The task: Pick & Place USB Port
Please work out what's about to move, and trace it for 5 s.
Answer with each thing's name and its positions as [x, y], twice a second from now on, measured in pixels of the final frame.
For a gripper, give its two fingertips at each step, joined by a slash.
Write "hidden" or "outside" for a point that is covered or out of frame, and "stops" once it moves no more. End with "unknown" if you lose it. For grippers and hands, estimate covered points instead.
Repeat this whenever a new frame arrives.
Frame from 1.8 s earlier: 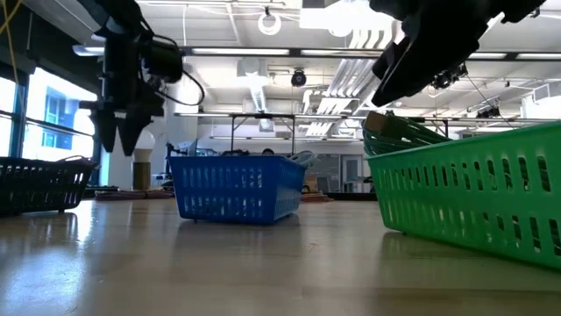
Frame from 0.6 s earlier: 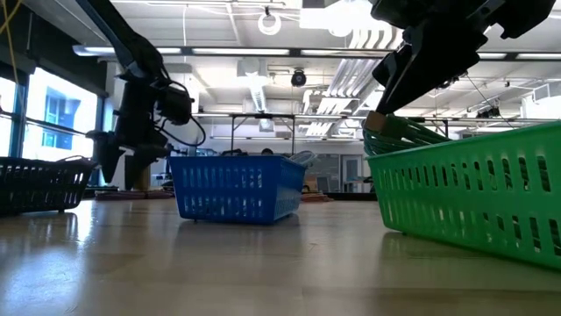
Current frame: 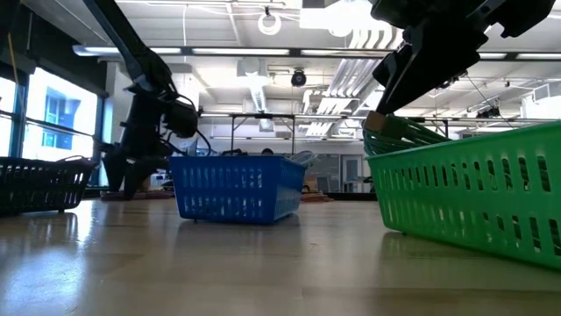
purple coiled cable: [138, 195] [143, 195] [160, 154] [86, 108] [19, 112] [19, 110] [19, 108] [25, 139] [50, 161] [57, 165] [58, 165]
robot's left gripper: [110, 196]/[122, 201] [121, 197]/[122, 197] [147, 156]/[147, 156] [65, 109]/[65, 109] outside outside outside outside [4, 162]/[14, 163] [103, 89]/[111, 81] [178, 9]/[186, 1]
robot's right gripper: [389, 107]/[380, 113] [389, 106]/[380, 112] [387, 107]/[378, 112] [373, 110]/[365, 110] [352, 88]/[345, 88] [359, 85]/[350, 87] [355, 81]/[346, 84] [355, 80]/[346, 83] [359, 79]/[350, 83] [347, 66]/[342, 67] [324, 93]/[323, 93]

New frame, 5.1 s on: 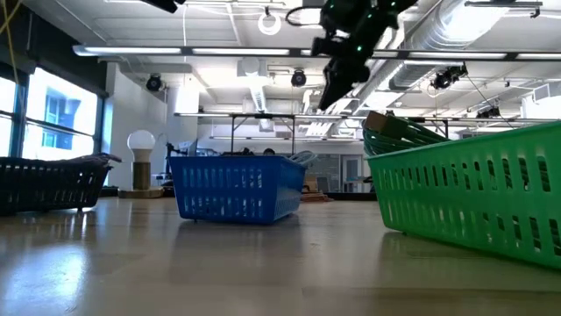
robot's left gripper: [177, 10]/[185, 2] [171, 17]/[176, 13] [167, 20]/[173, 17] [167, 20]/[172, 17] [166, 20]/[172, 17] [166, 20]/[172, 17] [166, 21]/[172, 17] [165, 23]/[170, 20] [163, 26]/[167, 22] [160, 28]/[165, 24] [153, 34]/[156, 31]
robot's right gripper: [322, 107]/[321, 106] [312, 158]/[308, 155] [298, 160]/[294, 157] [303, 186]/[299, 183] [305, 187]/[302, 185] [299, 184]/[296, 182] [285, 180]/[282, 179] [211, 80]/[210, 84] [164, 50]/[163, 56] [241, 136]/[242, 140] [312, 183]/[309, 184]

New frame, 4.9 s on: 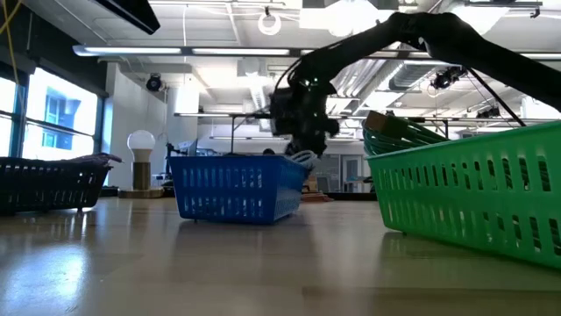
red-orange coiled cable: [302, 197] [302, 197] [302, 197] [300, 197] [298, 197] [304, 198] [316, 199] [323, 200] [327, 200] [326, 200] [331, 164]
robot's left gripper: [156, 31]/[160, 28] [147, 44]/[150, 44] [144, 53]/[146, 54] [145, 52]/[147, 54] [145, 52]/[147, 54] [145, 53]/[146, 54] [145, 53]/[146, 54] [144, 55]/[146, 56] [135, 69]/[137, 72] stops
robot's right gripper: [303, 174]/[300, 176] [314, 193]/[309, 194] [314, 195]/[309, 195] [308, 194]/[303, 193] [299, 191]/[294, 189] [300, 192]/[296, 190] [310, 195]/[306, 194] [309, 195]/[306, 194] [318, 196]/[315, 197] [319, 216]/[318, 216] [314, 168]/[314, 168]

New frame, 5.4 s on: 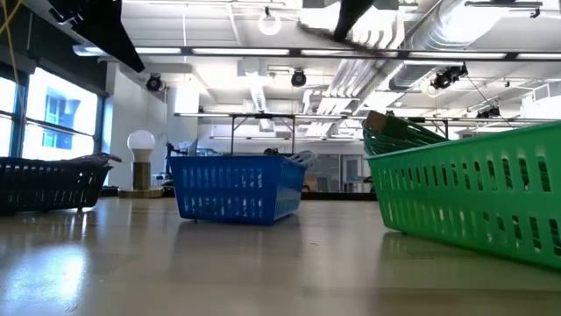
red-orange coiled cable: [346, 42] [487, 20] [539, 22] hidden hidden hidden hidden hidden hidden hidden hidden
robot's left gripper: [141, 66]/[143, 68] [145, 65]/[147, 66] [140, 70]/[142, 69] [154, 59]/[160, 56] [154, 60]/[158, 57] [154, 61]/[158, 57] [177, 12]/[177, 11] outside outside outside [151, 32]/[151, 32]
robot's right gripper: [337, 46]/[337, 47] [464, 12]/[464, 13] outside outside outside outside outside outside outside outside outside

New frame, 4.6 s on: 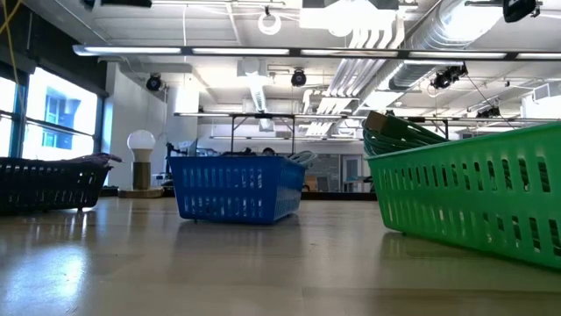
robot's left gripper: [156, 2]/[156, 2] [152, 38]/[152, 38] [153, 49]/[153, 49] [153, 49]/[153, 49] [155, 68]/[155, 68] [154, 81]/[154, 81] [149, 82]/[149, 82] [141, 67]/[141, 67] [131, 69]/[131, 69] [136, 71]/[136, 71] [139, 73]/[139, 73]
robot's right gripper: outside outside outside [504, 12]/[504, 12] [480, 41]/[480, 41] [464, 68]/[464, 68] [455, 90]/[455, 90] [455, 89]/[455, 89] [452, 90]/[452, 90] [441, 95]/[441, 95] [429, 103]/[429, 103]

